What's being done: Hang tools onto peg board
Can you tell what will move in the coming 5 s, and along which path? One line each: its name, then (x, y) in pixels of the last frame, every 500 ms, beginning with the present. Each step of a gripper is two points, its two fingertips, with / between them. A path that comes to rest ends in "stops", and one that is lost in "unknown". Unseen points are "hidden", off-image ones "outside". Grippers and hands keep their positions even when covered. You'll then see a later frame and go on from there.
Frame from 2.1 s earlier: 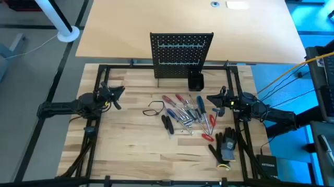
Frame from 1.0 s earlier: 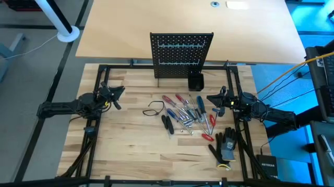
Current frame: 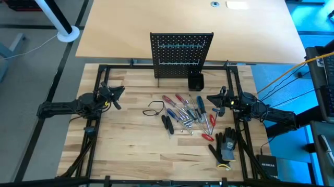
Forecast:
robot's right gripper: (206, 98)/(206, 98) (207, 96)/(207, 95) (207, 93)/(207, 93) (200, 93)/(200, 93) (197, 101)/(198, 100) (203, 110)/(209, 106) (202, 110)/(208, 106) (201, 110)/(206, 107) stops

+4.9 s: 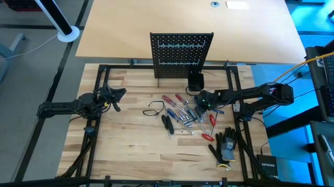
blue-handled screwdriver: (201, 112) (201, 112) (200, 110) (198, 105) (195, 92) (198, 66) (199, 58) (200, 50) (201, 42) stops
robot's right gripper: (200, 109)/(204, 107) (200, 109)/(204, 107) (200, 109)/(203, 107) (196, 105)/(198, 102) (193, 92)/(195, 89) (195, 67)/(199, 64) (197, 46)/(201, 43) (196, 40)/(201, 37) (198, 40)/(202, 39) (198, 41)/(204, 40) (197, 42)/(205, 39)

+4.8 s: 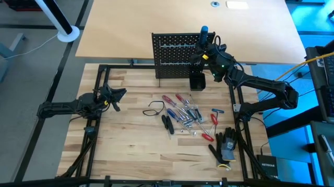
robot's right gripper: (197, 42)/(204, 40) (199, 42)/(208, 38) (196, 58)/(205, 52) (188, 98)/(192, 89) (191, 112)/(195, 104) (195, 113)/(200, 106) (196, 116)/(202, 111) (198, 118)/(204, 112) (200, 118)/(205, 113) (201, 116)/(204, 114) (199, 113)/(202, 110)

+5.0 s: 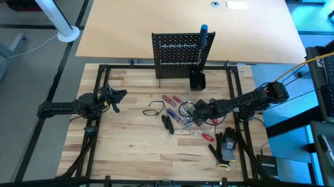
black and gray screwdriver: (192, 109) (184, 106) (176, 100) (168, 94) (165, 91) (162, 100) (161, 104) stops
robot's left gripper: (127, 91)/(127, 92) (127, 92)/(128, 93) (126, 92)/(126, 94) (131, 90)/(132, 93) (143, 89)/(144, 95) (144, 93)/(145, 99) (147, 99)/(148, 104) (151, 101)/(152, 106) (151, 100)/(152, 104) stops
robot's right gripper: (199, 113)/(202, 110) (184, 112)/(187, 108) (176, 107)/(179, 103) (169, 101)/(172, 96) (168, 99)/(170, 94) (168, 107)/(169, 102) stops

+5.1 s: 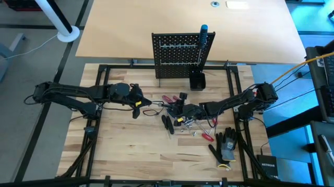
black and gray screwdriver: (160, 104) (160, 103) (157, 100) (157, 94) (159, 95) (158, 96) (158, 101) (159, 102) stops
robot's left gripper: (151, 103)/(151, 103) (151, 102)/(151, 102) (147, 98)/(147, 98) (145, 94)/(145, 94) (146, 96)/(146, 96) (145, 97)/(145, 98) (145, 102)/(145, 102) (148, 104)/(148, 105) stops
robot's right gripper: (167, 108)/(169, 103) (169, 107)/(172, 99) (178, 106)/(180, 98) (176, 108)/(177, 99) (168, 103)/(169, 94) (164, 101)/(166, 90) (163, 105)/(164, 94) (163, 108)/(162, 97) (162, 108)/(161, 99) (162, 106)/(161, 101) (162, 108)/(161, 100)

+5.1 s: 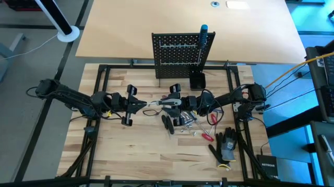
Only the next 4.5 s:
black and gray screwdriver: (160, 103) (159, 104) (159, 104) (163, 98) (167, 93) (172, 85) (185, 69) (195, 56) (195, 53) (195, 50)
robot's left gripper: (146, 104)/(146, 104) (146, 105)/(146, 106) (145, 106)/(145, 106) (145, 106)/(145, 107) (148, 102)/(147, 108) (144, 90)/(146, 98) stops
robot's right gripper: (162, 108)/(161, 99) (162, 106)/(161, 99) (162, 107)/(161, 99) (162, 104)/(161, 100) (163, 101)/(163, 96) (169, 82)/(171, 78) (183, 64)/(186, 61) (192, 54)/(195, 52) (194, 49)/(197, 47) (192, 47)/(196, 45)

